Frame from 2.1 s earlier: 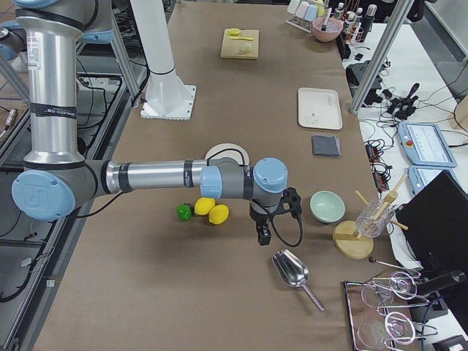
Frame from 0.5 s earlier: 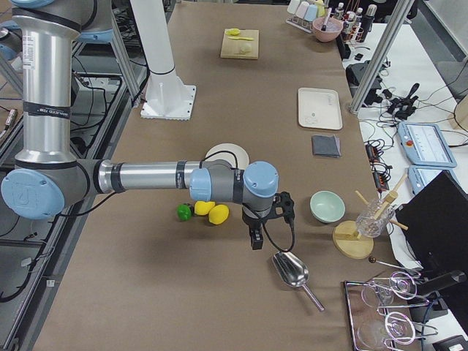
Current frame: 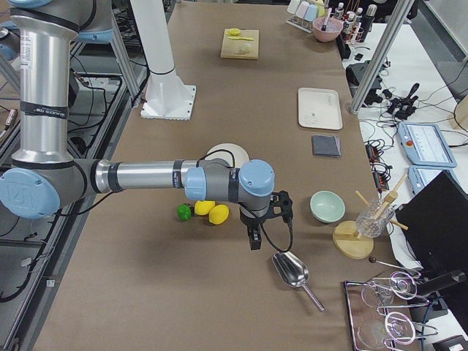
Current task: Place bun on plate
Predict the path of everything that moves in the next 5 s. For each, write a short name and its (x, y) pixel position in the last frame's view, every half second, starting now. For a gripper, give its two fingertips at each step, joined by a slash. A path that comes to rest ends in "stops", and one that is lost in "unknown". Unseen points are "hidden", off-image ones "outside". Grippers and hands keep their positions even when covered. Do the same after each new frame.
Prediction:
round cream plate: (227, 160) (227, 160) (227, 160) (227, 160) (227, 160) (227, 160) (227, 160) (227, 160) (229, 145) (233, 120) (234, 112)
right gripper: (255, 249)/(255, 246) (255, 247)/(255, 244) (251, 235)/(251, 232) (246, 217)/(246, 214) (241, 199)/(241, 196) (237, 189)/(237, 186) (234, 186)/(234, 183) (233, 184)/(233, 180) (234, 167)/(234, 164) (236, 139)/(236, 136) (236, 129)/(236, 126)
left gripper: outside outside outside outside outside outside outside outside outside (258, 12)/(258, 9) (254, 26)/(254, 23)

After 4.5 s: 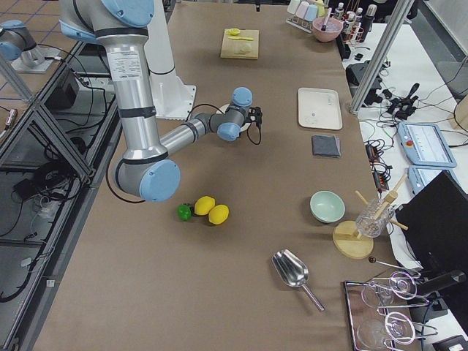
round cream plate: (233, 118) (234, 111) (235, 104) stops
small pale bun: (245, 48) (245, 48) (245, 48) (245, 48) (247, 52) (249, 57) (249, 66) (242, 84) (235, 102) stops
right gripper: (236, 137)/(236, 135) (236, 128)/(236, 125) (236, 119)/(236, 116) (235, 117)/(235, 114) (236, 117)/(236, 114) (237, 117)/(237, 114) (241, 121)/(241, 118) (254, 138)/(254, 135) (266, 155)/(266, 152) (270, 163)/(270, 160) (273, 170)/(273, 167)
left gripper: (258, 12)/(258, 9) (254, 27)/(254, 23) (249, 42)/(249, 38) (246, 51)/(246, 45) (247, 56)/(247, 50) (248, 60)/(248, 55) (248, 68)/(248, 63) (240, 86)/(240, 81) (233, 104)/(233, 99) (240, 93)/(240, 88) (250, 78)/(250, 74)

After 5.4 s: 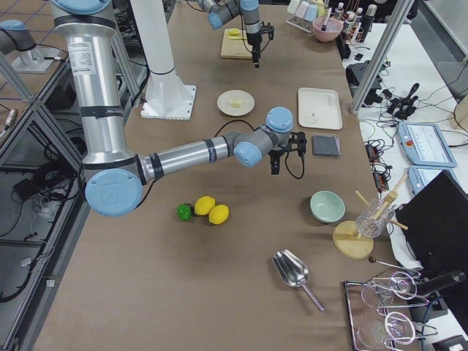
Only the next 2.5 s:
right gripper: (275, 175)/(275, 172) (280, 194)/(280, 191) (285, 212)/(285, 209) (283, 215)/(283, 212) (282, 217)/(282, 214) (282, 219)/(282, 216)
left gripper: (257, 68)/(257, 64) (261, 38)/(261, 34) (265, 10)/(265, 7) outside outside outside

